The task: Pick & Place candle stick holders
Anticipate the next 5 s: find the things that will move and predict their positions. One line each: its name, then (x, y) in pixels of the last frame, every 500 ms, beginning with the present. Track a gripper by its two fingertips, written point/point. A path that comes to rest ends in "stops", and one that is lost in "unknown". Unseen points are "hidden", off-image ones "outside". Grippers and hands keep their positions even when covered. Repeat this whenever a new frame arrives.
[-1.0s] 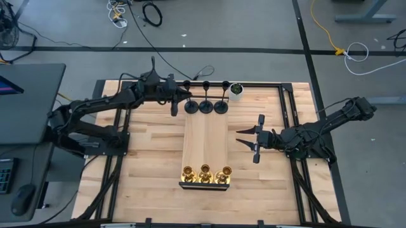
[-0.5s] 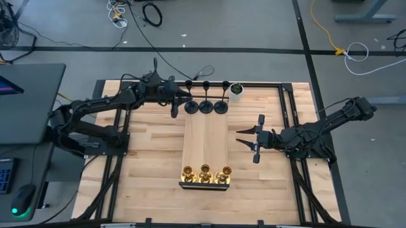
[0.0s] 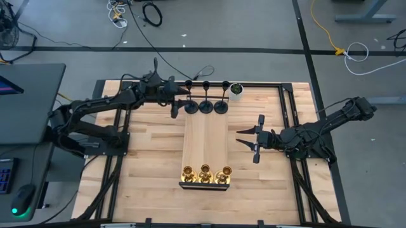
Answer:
robot's left gripper: (191, 94)/(192, 101) (185, 95)/(186, 102) (172, 110)/(172, 117) (169, 118)/(171, 126) (166, 122)/(167, 130) (165, 123)/(166, 131) (165, 124)/(166, 132) (165, 127)/(166, 135) (165, 129)/(166, 136) (163, 127)/(164, 135) (157, 121)/(157, 129)
robot's right gripper: (235, 139)/(236, 132) (235, 139)/(236, 132) (235, 139)/(236, 132) (235, 139)/(236, 132) (241, 134)/(242, 128) (250, 129)/(250, 123) (253, 129)/(254, 124) (252, 132)/(253, 127) stops

